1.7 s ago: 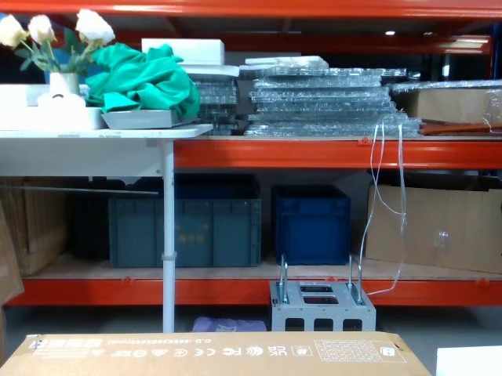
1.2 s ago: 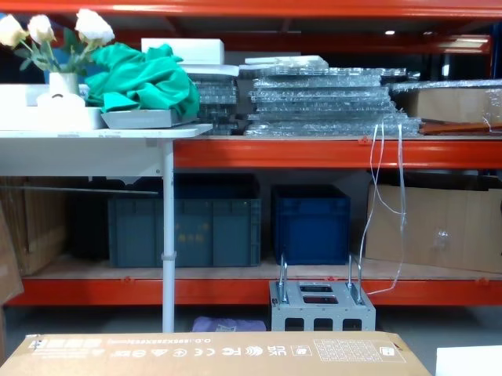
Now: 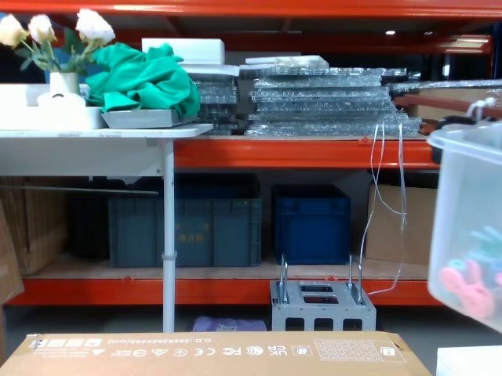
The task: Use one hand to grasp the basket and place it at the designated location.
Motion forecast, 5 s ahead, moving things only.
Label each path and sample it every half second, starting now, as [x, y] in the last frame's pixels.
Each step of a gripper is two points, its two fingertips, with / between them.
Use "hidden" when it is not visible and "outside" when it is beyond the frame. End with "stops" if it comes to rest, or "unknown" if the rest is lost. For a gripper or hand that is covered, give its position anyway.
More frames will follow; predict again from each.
clear plastic basket with brown handle: [473, 221] [452, 237] [432, 254] [414, 265] [398, 273] [381, 286] [364, 298] [358, 307] [353, 320] [334, 330] [326, 341]
black two-finger gripper: outside outside [469, 192]/[471, 197] [450, 198]/[454, 204] [419, 208]/[424, 215] [391, 230]/[397, 237] [369, 254]/[378, 262] [370, 276]/[381, 285] [367, 305]/[378, 316] [347, 337]/[359, 348] [342, 367]/[354, 371]

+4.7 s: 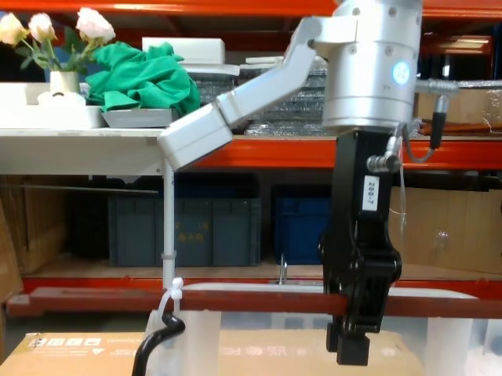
clear plastic basket with brown handle: [328, 334] [325, 345] [329, 354] [333, 356] stops
black two-finger gripper: [340, 352]/[352, 364] [344, 374]/[355, 374] [350, 374]/[362, 374] [355, 374]/[370, 374] [356, 374]/[373, 374] [356, 374]/[374, 374] [354, 374]/[377, 374] [358, 373]/[387, 374] [364, 370]/[400, 374] [369, 367]/[413, 374] [374, 335]/[421, 356]

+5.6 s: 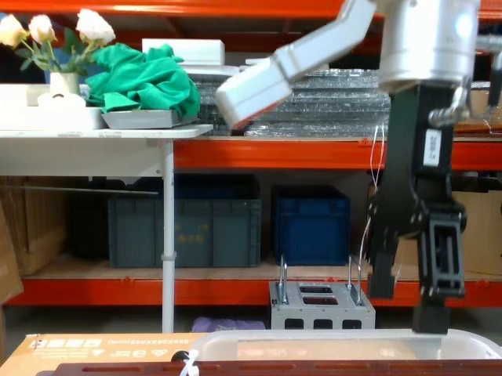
black two-finger gripper: [380, 298]/[431, 332] [395, 241]/[443, 268] [406, 210]/[452, 236] [410, 208]/[456, 235] [411, 234]/[453, 265] [400, 280]/[443, 315] [378, 318]/[428, 358] [362, 345]/[413, 374] [363, 372]/[413, 374] stops

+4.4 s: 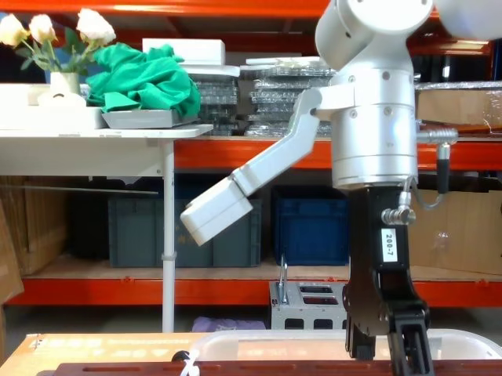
clear plastic basket with brown handle: [336, 356] [336, 356] [336, 356] [336, 356] [336, 354] [336, 351] [343, 339] [355, 319] [369, 300] [386, 284] [405, 274]
black two-finger gripper: [364, 374]/[413, 374] [363, 374]/[409, 374] [365, 374]/[408, 374] [372, 374]/[399, 374] [376, 374]/[395, 374] [376, 374]/[394, 374] [383, 356]/[399, 358] [395, 323]/[409, 329] [407, 287]/[419, 296] [427, 253]/[438, 261] [442, 234]/[453, 242]

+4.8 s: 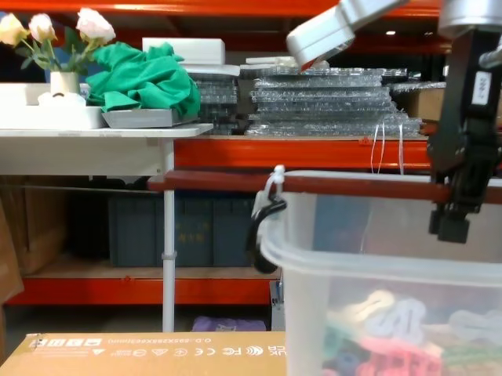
clear plastic basket with brown handle: [396, 276] [417, 270] [439, 265] [460, 263] [479, 275] [487, 243] [491, 208] hidden hidden hidden hidden

